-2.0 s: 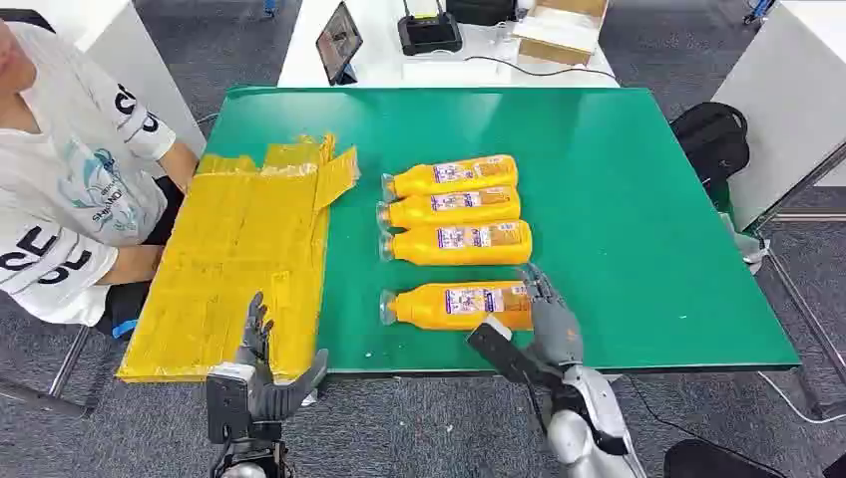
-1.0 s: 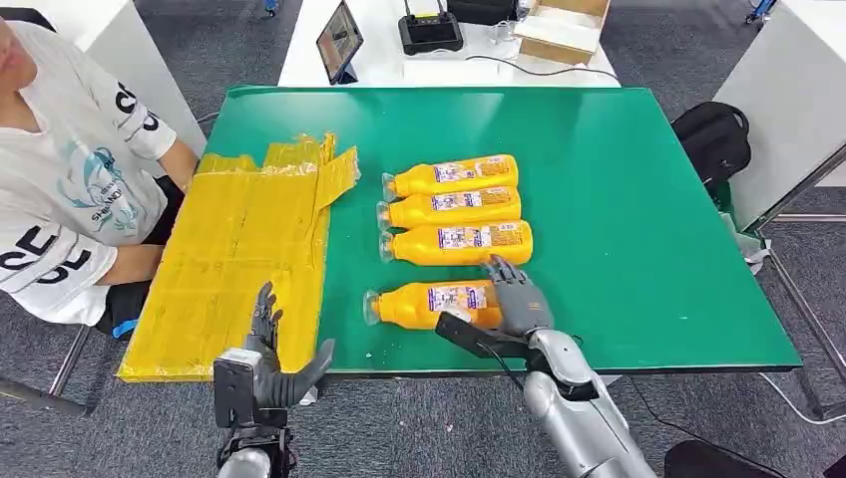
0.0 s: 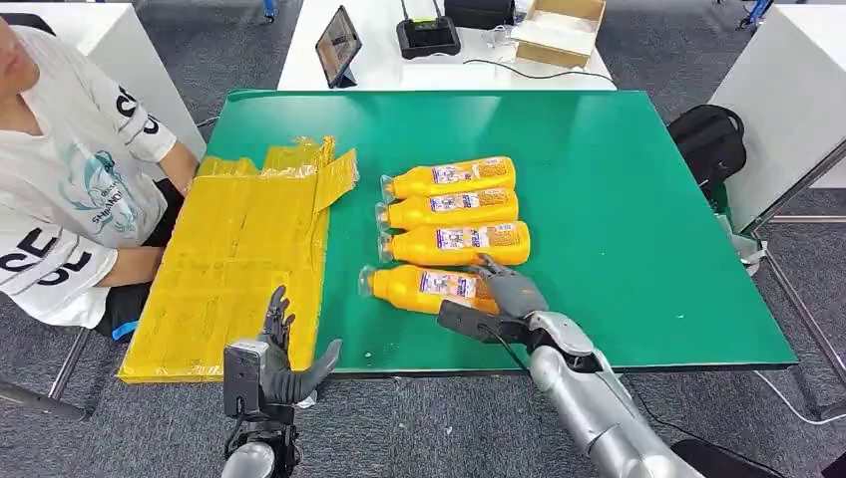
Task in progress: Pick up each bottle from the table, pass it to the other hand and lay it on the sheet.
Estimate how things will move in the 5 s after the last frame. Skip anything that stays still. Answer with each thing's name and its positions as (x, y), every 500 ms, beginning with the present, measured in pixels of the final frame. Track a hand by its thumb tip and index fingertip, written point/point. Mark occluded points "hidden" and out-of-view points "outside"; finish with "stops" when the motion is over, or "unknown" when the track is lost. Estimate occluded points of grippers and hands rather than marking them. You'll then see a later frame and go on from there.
orange detergent bottle: (438, 290) (438, 292) (427, 292) (417, 250) (426, 260) (392, 291) (395, 295) (407, 285) (412, 279) (363, 301) (339, 316)
left robot hand: (338, 341)/(283, 287) (342, 339)/(288, 287) (343, 341)/(288, 288) (345, 340)/(291, 284) (350, 333)/(306, 266) (349, 329)/(302, 261) (351, 331)/(311, 256) (354, 333)/(316, 257) (355, 335)/(314, 261) (359, 337)/(309, 275) (360, 340)/(305, 290)
right robot hand: (465, 321)/(473, 261) (467, 321)/(467, 272) (461, 326)/(463, 273) (446, 308)/(472, 239) (448, 322)/(484, 257) (412, 351)/(444, 289) (407, 357)/(439, 297) (411, 353)/(447, 297) (413, 346)/(451, 294) (378, 367)/(406, 307) (357, 380)/(381, 318)

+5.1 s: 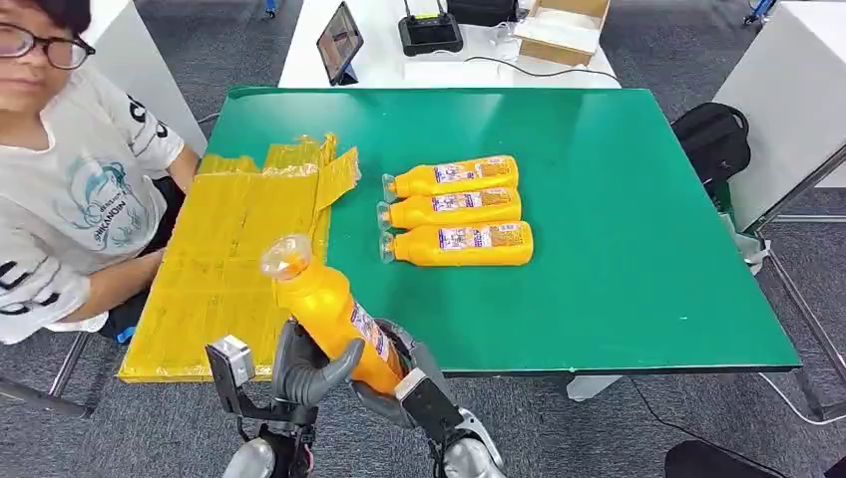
orange detergent bottle: (337, 318) (336, 321) (325, 333) (326, 333) (326, 334) (327, 332) (302, 303) (238, 247) (229, 252) (223, 274) (225, 277)
orange detergent bottle: (457, 244) (457, 244) (477, 260) (489, 284) (500, 307) stops
white handheld controller: hidden hidden hidden hidden hidden hidden hidden (772, 438) (728, 438) (724, 437) (752, 424)
left robot hand: (360, 341)/(304, 293) (361, 343)/(307, 298) (358, 342)/(299, 312) (356, 341)/(299, 312) (355, 340)/(299, 313) (356, 335)/(298, 306) (335, 303)/(269, 272) (272, 254)/(216, 214) (257, 275)/(241, 218) (256, 298)/(260, 245) (265, 289)/(260, 238)
right robot hand: (354, 382)/(378, 320) (353, 384)/(377, 324) (346, 397)/(366, 333) (347, 398)/(367, 333) (348, 399)/(367, 333) (346, 400)/(364, 323) (360, 388)/(372, 292) (416, 350)/(414, 251) (442, 343)/(439, 234) (443, 342)/(442, 227) (442, 339)/(443, 227)
person's right hand: outside (241, 164)/(268, 172) (432, 252)/(446, 292) (437, 270)/(452, 304) (442, 287)/(457, 316) (347, 219)/(369, 242) (178, 112)/(204, 130) (177, 169)/(186, 184) outside outside outside
second person's hand: outside outside outside outside outside outside outside (792, 422)/(759, 411) (750, 417)/(718, 407) (748, 420)/(710, 409) (778, 417)/(730, 399)

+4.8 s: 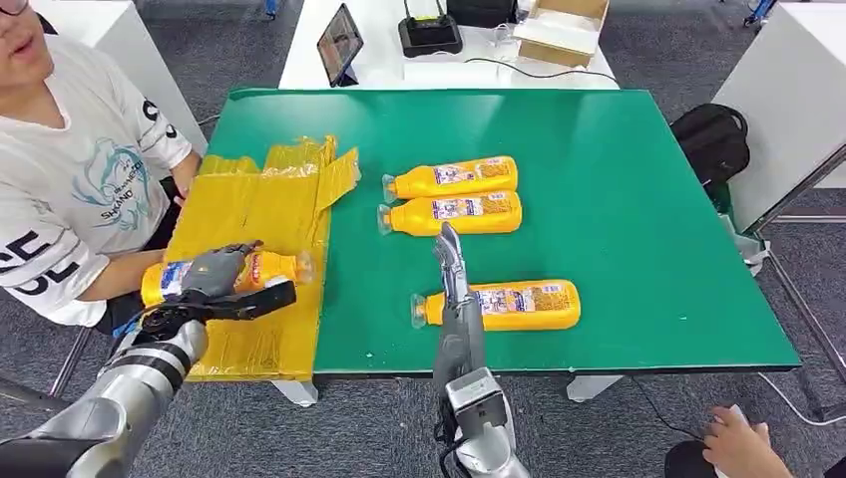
orange detergent bottle: (225, 276) (226, 279) (226, 279) (226, 279) (226, 279) (236, 230) (246, 181) (252, 152) stops
white handheld controller: (734, 434) (779, 409) (838, 428) hidden hidden hidden hidden hidden hidden hidden hidden
left robot hand: (259, 298)/(260, 243) (275, 275)/(259, 231) (259, 234)/(249, 205) (205, 221)/(136, 215) (254, 260)/(167, 221) (269, 266)/(187, 224) (284, 272)/(207, 227) (295, 275)/(222, 228) (300, 279)/(230, 232) (311, 284)/(244, 236) (315, 287)/(250, 240)
right robot hand: (443, 341)/(444, 226) (440, 337)/(440, 230) (428, 333)/(431, 239) (390, 342)/(426, 252) (465, 280)/(482, 209) (470, 303)/(477, 229) (474, 326)/(472, 249) (489, 345)/(477, 266) (516, 344)/(504, 268) (512, 339)/(505, 266) (506, 335)/(493, 275)
person's right hand: outside outside outside outside (136, 194)/(153, 213) (147, 162)/(162, 181) (158, 129)/(172, 149) (167, 188)/(179, 188) outside outside outside
second person's hand: (763, 425)/(715, 409) (801, 404)/(753, 384) (841, 420)/(820, 405) outside outside outside outside outside outside outside outside

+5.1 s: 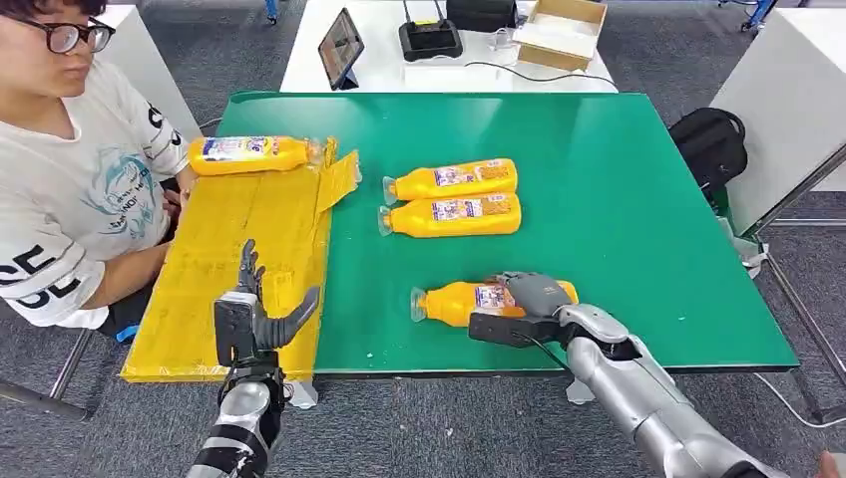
orange detergent bottle: (494, 302) (459, 305) (504, 214) (510, 221) (440, 253) (370, 285) (369, 288) (368, 291) (365, 296) stops
orange detergent bottle: (452, 214) (452, 214) (452, 214) (452, 214) (470, 259) (488, 305) stops
left robot hand: (316, 288)/(251, 240) (313, 289)/(249, 242) (328, 284)/(276, 231) (345, 288)/(303, 224) (365, 306)/(317, 244) (386, 324)/(330, 263) (390, 326)/(332, 267) (392, 328)/(333, 271) (390, 329)/(335, 276) (389, 330)/(336, 282) (390, 323)/(337, 280)
right robot hand: (505, 334)/(490, 277) (473, 338)/(456, 280) (493, 254)/(535, 193) (498, 260)/(545, 201) (438, 303)/(473, 238) (377, 346)/(402, 275) (375, 347)/(401, 280) (372, 348)/(399, 284) (368, 350)/(395, 288) (363, 352)/(391, 292) (361, 352)/(388, 290)
person's right hand: outside outside (143, 166)/(156, 180) (394, 197)/(416, 221) (332, 172)/(360, 189) (271, 148)/(303, 158) outside outside outside outside outside

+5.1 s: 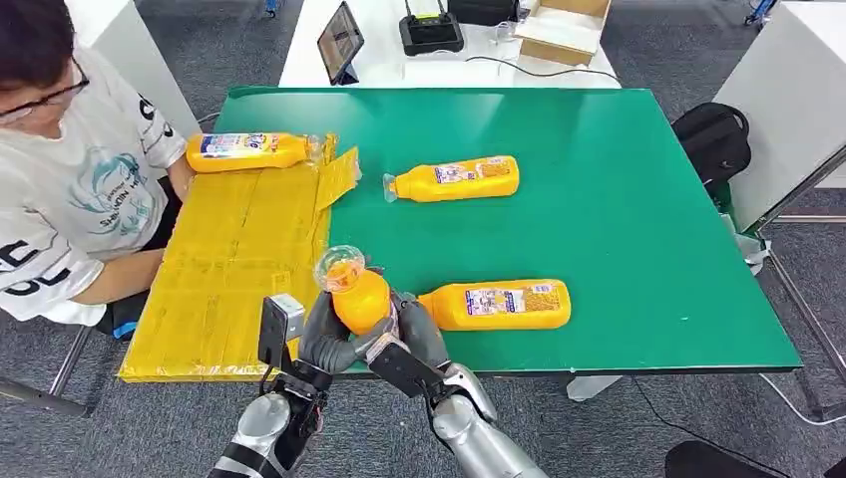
orange detergent bottle: (364, 302) (363, 297) (328, 267) (266, 243) (224, 237) (219, 242) (223, 260) (241, 292) stops
white handheld controller: hidden hidden hidden hidden (793, 434) (753, 432) (728, 438) (714, 442) (734, 441) (763, 428) (781, 412)
left robot hand: (390, 321)/(337, 280) (391, 315)/(335, 274) (354, 269)/(288, 233) (291, 228)/(218, 203) (260, 228)/(211, 193) (268, 253)/(263, 191) (268, 277)/(275, 215) (280, 314)/(299, 257) (286, 305)/(296, 249) (301, 289)/(295, 236) (293, 263)/(262, 228)
right robot hand: (361, 351)/(387, 289) (358, 355)/(380, 270) (355, 342)/(367, 256) (392, 317)/(395, 234) (427, 308)/(431, 210) (419, 314)/(426, 203) (407, 316)/(408, 207) (393, 326)/(386, 218) (390, 326)/(384, 223) (388, 325)/(380, 230) (373, 329)/(377, 235)
second person's hand: outside outside outside outside (821, 420)/(788, 408) (784, 415)/(754, 402) (753, 419)/(724, 409) (732, 421)/(702, 413) (761, 428)/(719, 412) (788, 422)/(743, 405) (800, 408)/(756, 388)

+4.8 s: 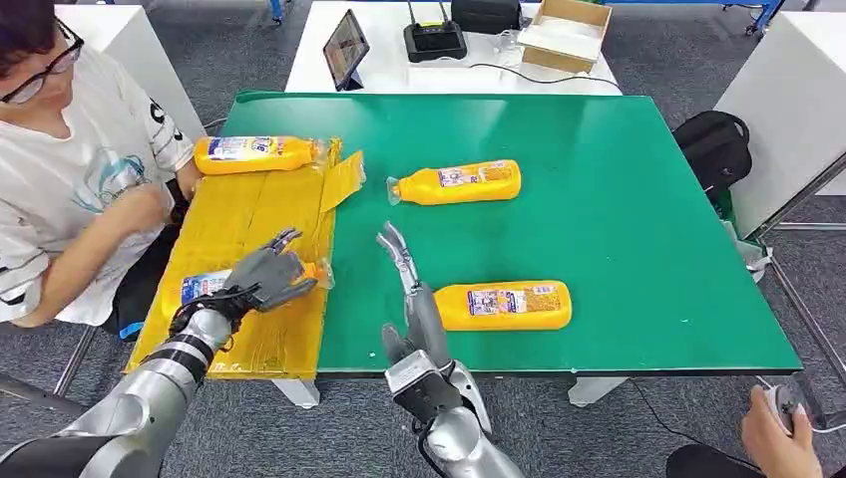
orange detergent bottle: (246, 290) (243, 282) (243, 249) (246, 199) (247, 180) stops
orange detergent bottle: (488, 305) (488, 305) (488, 305) (488, 305) (486, 300) (486, 291) (480, 283) (469, 278) (474, 236) (470, 189) (432, 230)
left robot hand: (313, 283)/(300, 231) (261, 234)/(206, 224) (248, 231)/(170, 221) (260, 256)/(174, 222) (276, 268)/(193, 222) (296, 271)/(222, 223) (310, 273)/(243, 226) (314, 272)/(248, 227) (327, 279)/(270, 232) (352, 290)/(303, 240) (373, 303)/(319, 249)
right robot hand: (386, 326)/(378, 234) (353, 333)/(376, 237) (384, 333)/(414, 246) (457, 328)/(478, 258) (502, 325)/(510, 257) (519, 319)/(514, 250) (515, 310)/(502, 252) (501, 306)/(489, 255) (495, 278)/(506, 224) (477, 253)/(516, 192) (438, 293)/(472, 230)
person's right hand: (159, 188)/(172, 206) (162, 240)/(177, 259) (169, 231)/(187, 247) (178, 180)/(202, 192) outside outside outside outside outside outside outside

